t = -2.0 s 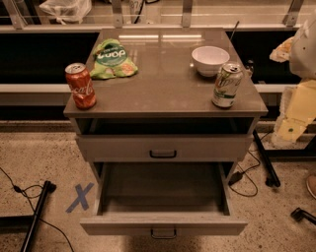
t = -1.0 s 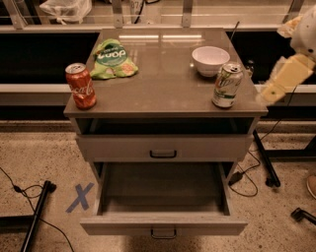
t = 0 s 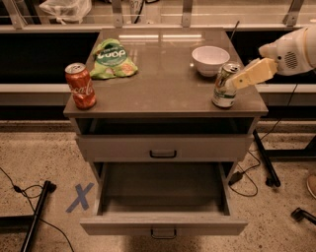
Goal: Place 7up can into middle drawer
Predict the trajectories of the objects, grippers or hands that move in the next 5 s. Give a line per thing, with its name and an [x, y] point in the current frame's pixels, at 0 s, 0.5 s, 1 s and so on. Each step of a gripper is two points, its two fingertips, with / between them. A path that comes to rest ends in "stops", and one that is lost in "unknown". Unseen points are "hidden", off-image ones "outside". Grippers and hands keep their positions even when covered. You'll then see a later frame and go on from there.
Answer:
white and green 7up can: [227, 85] [227, 85] [227, 85] [223, 85] [222, 79] [232, 83] [256, 110] [249, 121] [240, 133] [229, 145] [219, 158]
robot gripper with yellow fingers: [228, 85]/[260, 50] [219, 87]/[247, 56] [213, 89]/[235, 61] [214, 81]/[224, 62] [214, 77]/[221, 55] [224, 81]/[228, 58] [248, 104]/[247, 82] [244, 116]/[242, 94] [236, 129]/[235, 107] [227, 144]/[226, 122] [217, 159]/[218, 136]

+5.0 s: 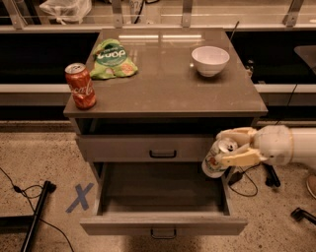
white and green 7up can: [219, 158] [209, 171] [206, 175] [200, 182] [193, 188] [187, 193] [185, 195] [184, 195] [175, 198] [163, 204] [155, 208]
robot gripper with yellow fingers: [217, 159]/[218, 136] [206, 173]/[207, 151] [203, 179]/[204, 157] [195, 186]/[197, 165] [188, 193]/[190, 173] [181, 198]/[185, 178] [179, 200]/[183, 180] [178, 199]/[181, 180] [180, 204]/[184, 176] [182, 213]/[188, 171] [185, 213]/[193, 165]

